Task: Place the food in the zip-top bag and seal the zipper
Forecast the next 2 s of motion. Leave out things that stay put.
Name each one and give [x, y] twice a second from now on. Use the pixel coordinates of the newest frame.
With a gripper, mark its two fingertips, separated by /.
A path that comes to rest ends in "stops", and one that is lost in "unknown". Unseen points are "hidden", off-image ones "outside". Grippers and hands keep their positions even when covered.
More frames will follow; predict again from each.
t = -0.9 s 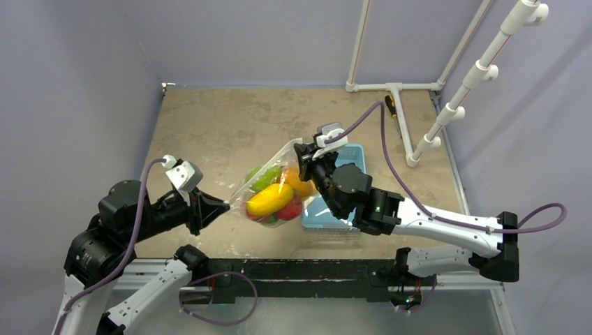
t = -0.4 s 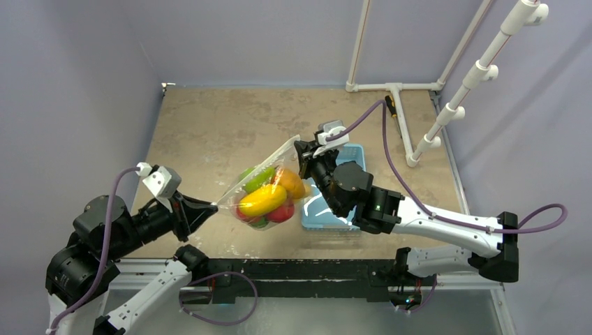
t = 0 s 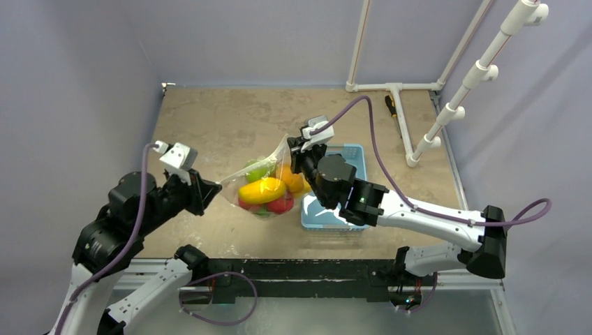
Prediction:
clear zip-top bag of toy food: [266, 184] [270, 152] [261, 141] [259, 159] [262, 174]
robot's left gripper: [220, 185]/[220, 185] [226, 149]/[227, 149] [216, 126]/[218, 126] [222, 158]/[223, 158] [225, 174]/[238, 174]
robot's right gripper: [289, 137]/[289, 137] [287, 108]/[287, 108] [271, 100]/[271, 100] [269, 143]/[269, 143] [281, 156]/[291, 146]

